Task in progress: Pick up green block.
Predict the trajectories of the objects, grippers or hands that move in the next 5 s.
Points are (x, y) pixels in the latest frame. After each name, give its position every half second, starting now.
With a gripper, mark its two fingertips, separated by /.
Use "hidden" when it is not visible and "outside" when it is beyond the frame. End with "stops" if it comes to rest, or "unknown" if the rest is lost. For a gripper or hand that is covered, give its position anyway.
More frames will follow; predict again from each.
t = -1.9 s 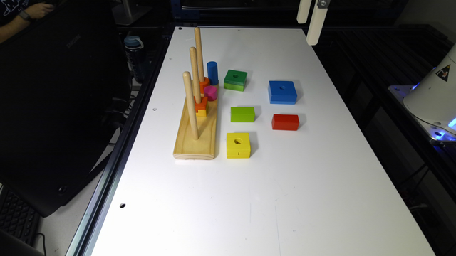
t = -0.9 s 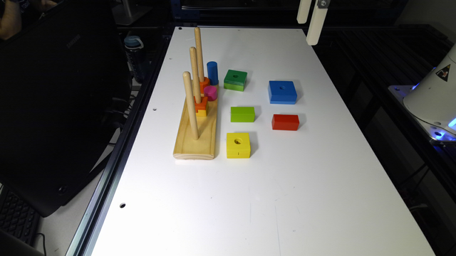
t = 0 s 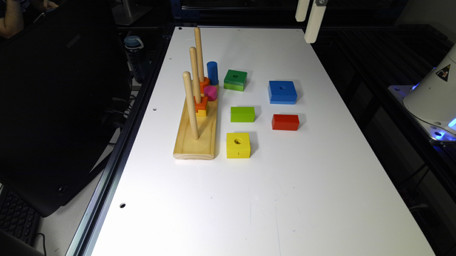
gripper: (310, 41)/(300, 20) (293, 37)/(286, 16) (279, 34)/(273, 15) (272, 32)/(267, 14) (270, 30)/(265, 12) (265, 25)/(262, 8) (259, 21)/(256, 5) (253, 20)/(251, 4) (251, 29)/(249, 13) (249, 41)/(248, 24) (249, 49)/(247, 32)

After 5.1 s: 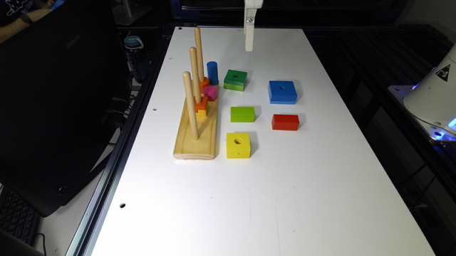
gripper: (249, 50)/(247, 33) (248, 58)/(247, 41) (248, 61)/(246, 44) (247, 65)/(246, 48) (247, 69)/(246, 51) (245, 70)/(244, 53) (243, 72)/(243, 55) (242, 77)/(242, 60) (242, 78)/(242, 61) (241, 81)/(241, 64) (240, 84)/(240, 66)

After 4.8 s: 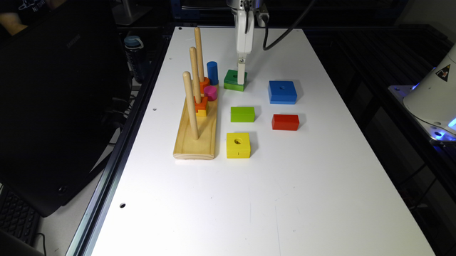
gripper: (241, 83)/(240, 66) (240, 84)/(239, 67) (239, 85)/(239, 68) (238, 86)/(238, 69) (236, 89)/(236, 72) (235, 91)/(235, 75) (234, 90)/(235, 76) stops

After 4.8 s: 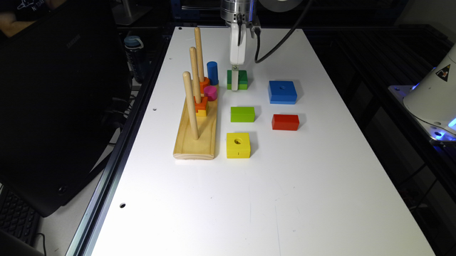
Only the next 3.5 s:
two-tone green square block: (237, 80) (238, 73) (238, 67) (238, 59) (239, 49) (242, 33) (243, 21) (244, 8)
gripper: (234, 90)/(235, 78) (235, 83)/(235, 71) (235, 76)/(236, 64) (236, 68)/(236, 57) (237, 59)/(237, 48) (238, 43)/(239, 33) (239, 31)/(240, 21) (241, 18)/(241, 9)

